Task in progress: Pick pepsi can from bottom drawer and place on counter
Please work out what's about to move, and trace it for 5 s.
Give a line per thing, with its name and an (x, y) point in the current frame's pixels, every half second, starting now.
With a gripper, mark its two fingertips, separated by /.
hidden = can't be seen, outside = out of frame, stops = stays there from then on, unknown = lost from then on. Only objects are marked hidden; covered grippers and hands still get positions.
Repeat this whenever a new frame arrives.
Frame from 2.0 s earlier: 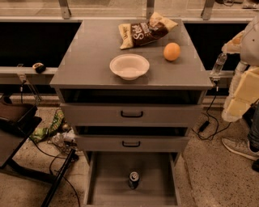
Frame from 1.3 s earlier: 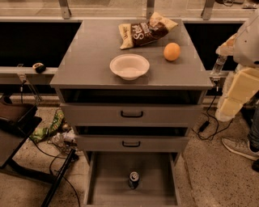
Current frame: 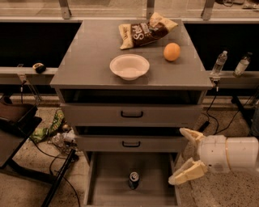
robot gripper: (171, 181)/(181, 130) (170, 184)/(184, 134) (168, 188)/(183, 140) (163, 193)/(177, 147) (154, 198)/(167, 154) (147, 200)/(157, 157) (144, 201)/(153, 158) (144, 198)/(153, 157) (144, 193)/(153, 154) (145, 192)/(153, 155) (144, 192)/(152, 157)

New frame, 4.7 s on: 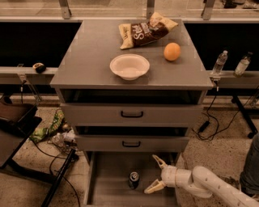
blue pepsi can: (134, 180) (134, 180) (134, 180) (134, 180) (134, 180) (133, 179) (133, 178) (133, 178) (143, 173) (160, 170) (166, 174)
robot gripper: (145, 192)/(153, 156) (143, 193)/(152, 158) (140, 194)/(149, 160) (136, 196)/(143, 162) (129, 197)/(136, 163) (127, 188)/(130, 167) (127, 183)/(129, 168) (128, 181)/(129, 169) (136, 176)/(139, 163) (152, 173)/(157, 159) (157, 176)/(161, 160)

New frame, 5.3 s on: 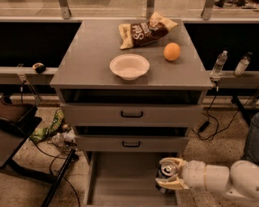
blue pepsi can: (166, 178) (172, 158) (173, 141) (172, 134) (168, 100) (159, 62) (142, 34) (120, 20) (101, 21) (91, 30) (92, 41)
robot gripper: (156, 180)/(161, 162) (161, 161)/(164, 142) (160, 144)/(164, 123) (160, 137)/(163, 117) (154, 102)/(158, 81) (145, 63)/(149, 43) (129, 31)/(135, 14) (107, 13)/(112, 4) (89, 14)/(95, 5) (80, 25)/(85, 14) (82, 37)/(87, 27)

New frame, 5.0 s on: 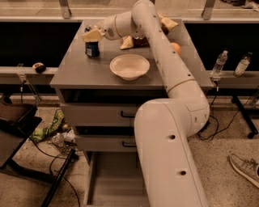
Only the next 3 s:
robot gripper: (82, 37)/(87, 27) (82, 37)/(87, 27) (82, 39)/(88, 27) (82, 41)/(89, 27) (86, 37)/(95, 23) (96, 29)/(104, 16) outside

